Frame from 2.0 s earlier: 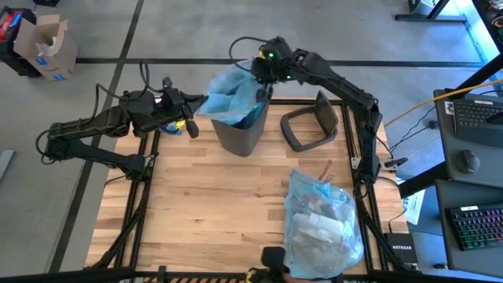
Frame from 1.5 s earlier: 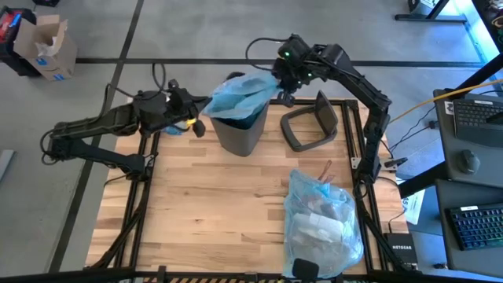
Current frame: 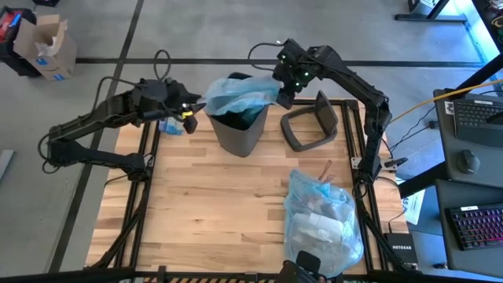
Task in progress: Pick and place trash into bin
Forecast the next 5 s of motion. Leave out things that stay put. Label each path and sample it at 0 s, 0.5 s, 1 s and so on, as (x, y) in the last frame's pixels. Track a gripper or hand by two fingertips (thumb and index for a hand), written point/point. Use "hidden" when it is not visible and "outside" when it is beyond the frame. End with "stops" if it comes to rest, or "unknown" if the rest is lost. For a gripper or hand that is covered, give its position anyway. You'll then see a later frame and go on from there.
hand on the right: outside (300, 278)/(317, 270) (289, 269)/(304, 257) (286, 254)/(302, 241) (284, 252)/(301, 241) outside outside outside outside outside outside
robot's left gripper: (201, 97)/(205, 103) (199, 86)/(206, 98) (200, 80)/(208, 91) (198, 88)/(205, 98) (200, 100)/(205, 110) (201, 109)/(205, 120) (204, 111)/(207, 122) (204, 111)/(207, 123) (204, 111)/(207, 122) (203, 109)/(205, 121) (208, 120)/(208, 124)
robot's right gripper: (279, 100)/(282, 93) (279, 88)/(284, 77) (263, 78)/(268, 66) (267, 70)/(273, 59) (267, 79)/(273, 69) (269, 75)/(275, 65) (264, 80)/(266, 68) (252, 105)/(250, 92) (252, 97)/(252, 93) (254, 114)/(254, 114) (256, 119)/(256, 119)

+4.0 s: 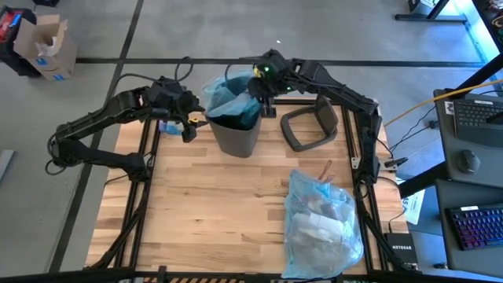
empty blue trash bag: (234, 97) (235, 100) (235, 103) (236, 106) (239, 109) (240, 109) (241, 110) (240, 110) (240, 108) stops
hand on the right: outside outside outside outside outside outside outside (270, 276)/(283, 265) (269, 272)/(283, 260) (269, 264)/(282, 253) (268, 257)/(282, 245)
robot's left gripper: (204, 111)/(207, 122) (203, 109)/(205, 121) (208, 120)/(208, 124) (206, 130)/(206, 130) (204, 134)/(204, 134) (204, 132)/(204, 132) (205, 132)/(205, 132) (205, 132)/(205, 132) (205, 132)/(205, 132) (208, 127)/(208, 127) (218, 89)/(219, 93)
robot's right gripper: (252, 97)/(252, 93) (254, 114)/(254, 114) (256, 119)/(256, 119) (260, 134)/(260, 134) (265, 139)/(265, 139) (265, 148)/(266, 140) (251, 116)/(252, 100) (253, 90)/(255, 80) (257, 69)/(260, 62) (255, 71)/(258, 65) (254, 73)/(257, 66)

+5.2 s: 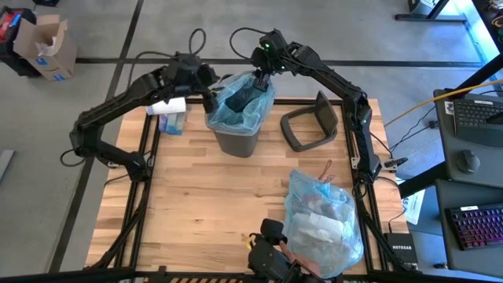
empty blue trash bag: (240, 105) (239, 104) (236, 101) (236, 108) (236, 112) stops
hand on the left: outside (167, 278)/(155, 268) (169, 270)/(152, 258) outside outside outside outside outside outside outside outside
robot's left gripper: (219, 79)/(222, 87) (216, 71)/(221, 81) (210, 65)/(216, 73) (215, 81)/(220, 88) (216, 92)/(220, 98) (205, 90)/(209, 97) (197, 95)/(201, 102) (199, 109)/(202, 115) (194, 101)/(198, 108) stops
robot's right gripper: (254, 73)/(257, 66) (254, 73)/(257, 66) (253, 74)/(256, 67) (252, 76)/(254, 69) (249, 89)/(251, 83) (256, 89)/(258, 83) (268, 94)/(270, 89) (270, 102)/(272, 96) (273, 104)/(274, 97) (268, 113)/(271, 106) (270, 119)/(273, 113)

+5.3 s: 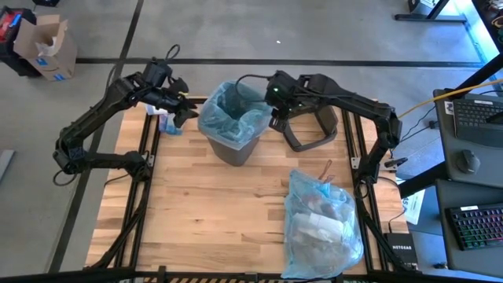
gray hinged bin lid: (312, 123) (312, 123) (312, 123) (312, 123) (312, 123) (315, 121) (306, 108) (286, 91) (260, 94) (252, 94) (246, 99)
robot's left gripper: (196, 109)/(199, 116) (202, 123)/(205, 130) (201, 120)/(205, 127) (197, 117)/(201, 125) (195, 120)/(198, 128) (195, 120)/(198, 128) (195, 120)/(198, 128) (196, 119)/(199, 126) (201, 117)/(203, 125) (207, 117)/(209, 126) (207, 118)/(209, 127)
robot's right gripper: (272, 115)/(275, 108) (262, 113)/(264, 106) (276, 105)/(279, 98) (305, 96)/(314, 88) (321, 106)/(332, 98) (330, 108)/(331, 107) (337, 86)/(338, 85) (327, 66)/(327, 65) (290, 75)/(290, 74) (274, 68)/(275, 67) (247, 72)/(248, 70)

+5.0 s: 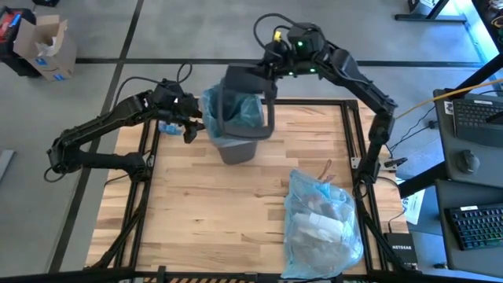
empty blue trash bag: (233, 114) (232, 112) (231, 107) (232, 105) (234, 105) stops
gray trash bin: (234, 124) (234, 122) (233, 117) (234, 115) stops
gray hinged bin lid: (246, 99) (241, 102) (235, 100) (237, 95) (249, 93) (234, 93) (232, 93) (235, 90) (237, 87) stops
robot's left gripper: (207, 118)/(209, 127) (207, 118)/(209, 126) (207, 118)/(209, 126) (207, 118)/(209, 126) (207, 118)/(209, 126) (207, 118)/(209, 126) (207, 118)/(209, 127) (199, 108)/(202, 118) (209, 103)/(212, 112) (203, 98)/(207, 107) (203, 99)/(206, 108)
robot's right gripper: (247, 72)/(248, 70) (242, 71)/(242, 71) (234, 69)/(234, 68) (239, 64)/(239, 63) (257, 61)/(257, 60) (236, 62)/(236, 61) (230, 66)/(230, 65) (229, 74)/(230, 63) (258, 74)/(260, 62) (271, 91)/(272, 81) (271, 110)/(270, 101)

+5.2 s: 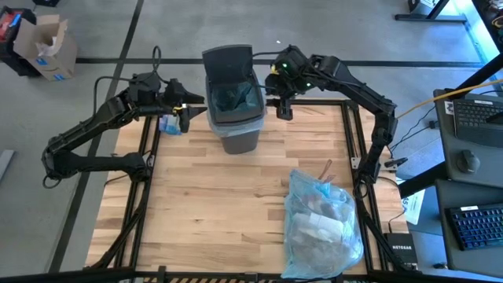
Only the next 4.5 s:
gray hinged bin lid: (233, 85) (233, 85) (233, 86) (234, 91) (234, 91) (237, 92) (240, 92) (243, 93) (243, 93) (239, 90)
robot's left gripper: (203, 99)/(206, 108) (211, 94)/(214, 104) (224, 106)/(226, 116) (226, 118)/(226, 128) (229, 124)/(229, 132) (228, 115)/(227, 125) (231, 116)/(231, 125) (233, 118)/(234, 127) (236, 121)/(237, 131) (221, 106)/(222, 116)
robot's right gripper: (266, 105)/(266, 96) (265, 95)/(266, 85) (258, 108)/(257, 98) (263, 120)/(261, 111) (263, 115)/(261, 106) (253, 112)/(251, 103) (258, 124)/(256, 120) (256, 124)/(256, 123) (256, 123)/(256, 123) (259, 96)/(259, 96)

